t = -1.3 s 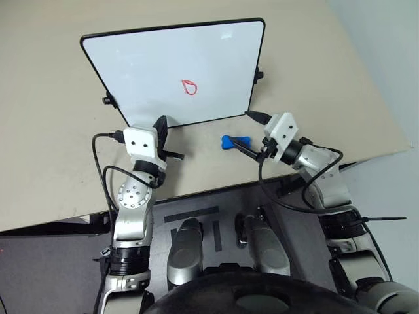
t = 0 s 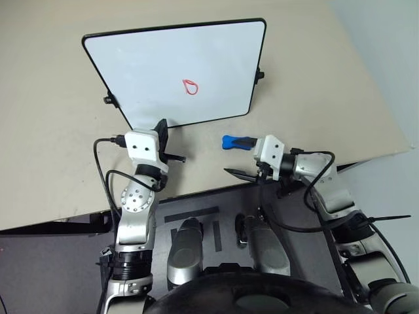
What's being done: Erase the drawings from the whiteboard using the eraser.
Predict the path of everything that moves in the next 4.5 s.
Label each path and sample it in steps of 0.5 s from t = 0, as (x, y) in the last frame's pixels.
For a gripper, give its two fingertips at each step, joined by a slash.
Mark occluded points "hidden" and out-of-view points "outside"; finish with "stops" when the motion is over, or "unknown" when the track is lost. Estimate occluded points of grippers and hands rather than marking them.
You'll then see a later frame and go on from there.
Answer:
blue bone-shaped eraser: (236, 143) (237, 142) (223, 123) (201, 105) (195, 74) (191, 92) (191, 84) (206, 105) (223, 131) (231, 143)
right gripper: (231, 141)/(224, 169) (233, 142)/(230, 153) (219, 124)/(219, 128) (198, 107)/(198, 111) (191, 76)/(191, 81) (188, 94)/(187, 99) (188, 85)/(188, 91) (203, 106)/(203, 111) (220, 127)/(218, 138) (231, 122)/(225, 152)

